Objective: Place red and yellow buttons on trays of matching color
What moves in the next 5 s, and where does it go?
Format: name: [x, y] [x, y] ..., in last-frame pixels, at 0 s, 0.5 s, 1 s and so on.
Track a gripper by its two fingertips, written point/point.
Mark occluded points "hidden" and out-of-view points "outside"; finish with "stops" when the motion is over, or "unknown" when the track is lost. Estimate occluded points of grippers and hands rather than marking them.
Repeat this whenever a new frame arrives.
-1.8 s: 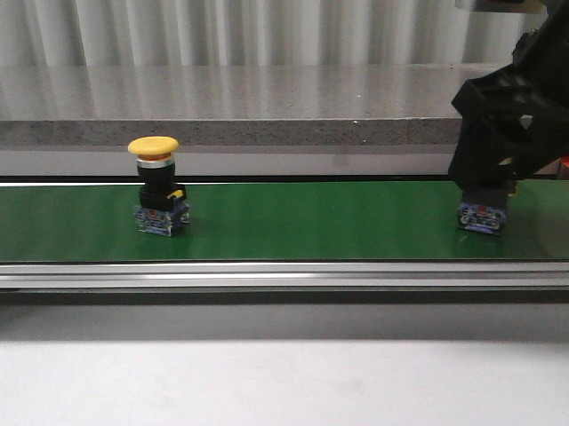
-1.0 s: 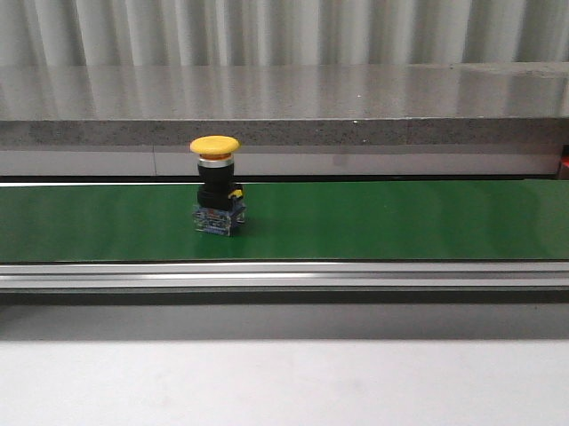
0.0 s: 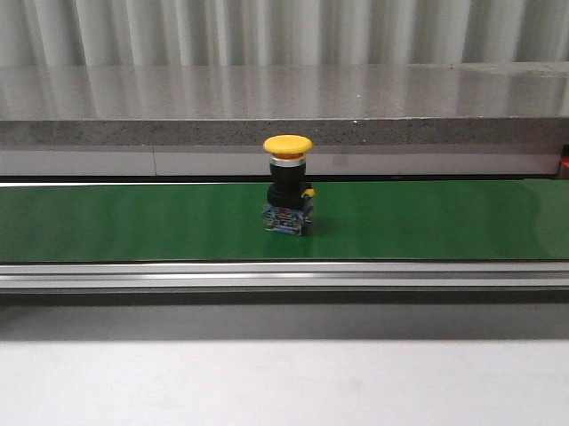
yellow push button: [288, 185] [322, 185] [357, 185] [393, 184] [429, 184] [467, 184] [505, 183] [538, 183] [567, 146] hidden hidden
black robot gripper: outside outside outside outside outside outside [509, 184]/[564, 169] [517, 185]/[549, 178] [555, 147]/[567, 142] outside outside

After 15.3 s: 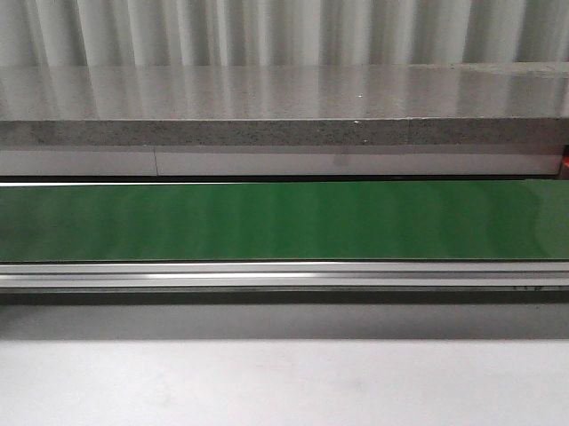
red push button: hidden hidden hidden [11, 190] [35, 185] [71, 184] [108, 184] [142, 184] [176, 184] [210, 184] [245, 184]

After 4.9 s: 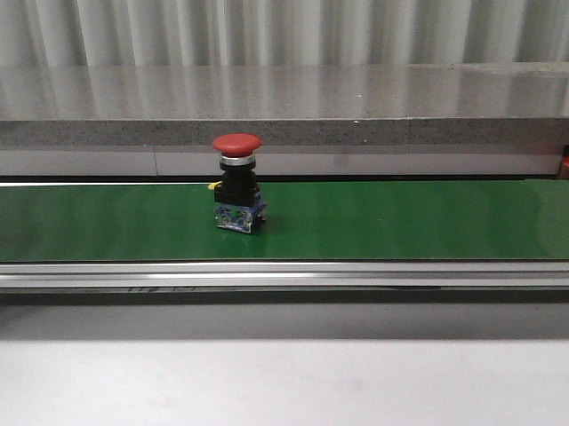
red push button: [238, 184] [273, 183] [309, 183] [345, 183] [380, 183] [416, 182] [451, 182] [488, 181] [525, 181] [551, 181] [567, 181]
yellow push button: hidden hidden hidden [1, 204] [15, 201] [39, 195] [63, 190] [94, 187] [129, 187] [163, 186] [198, 186]
black robot gripper: outside outside outside outside outside outside outside outside [544, 176]/[567, 169] [549, 177]/[567, 171] [557, 179]/[567, 175]

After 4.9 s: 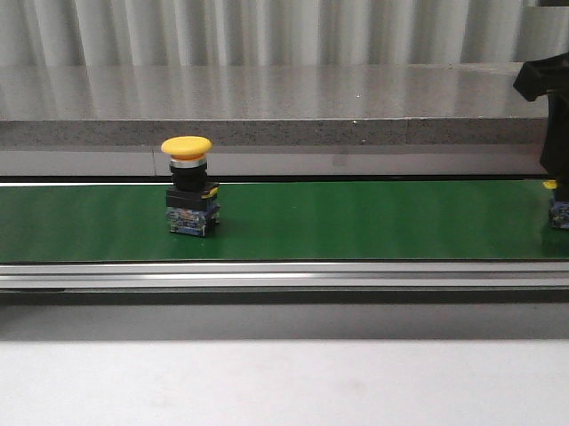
yellow push button: [190, 186] [227, 186] [263, 185] [301, 185] [338, 185] [375, 185] [409, 185] [443, 184] [479, 184] [520, 183] [551, 188]

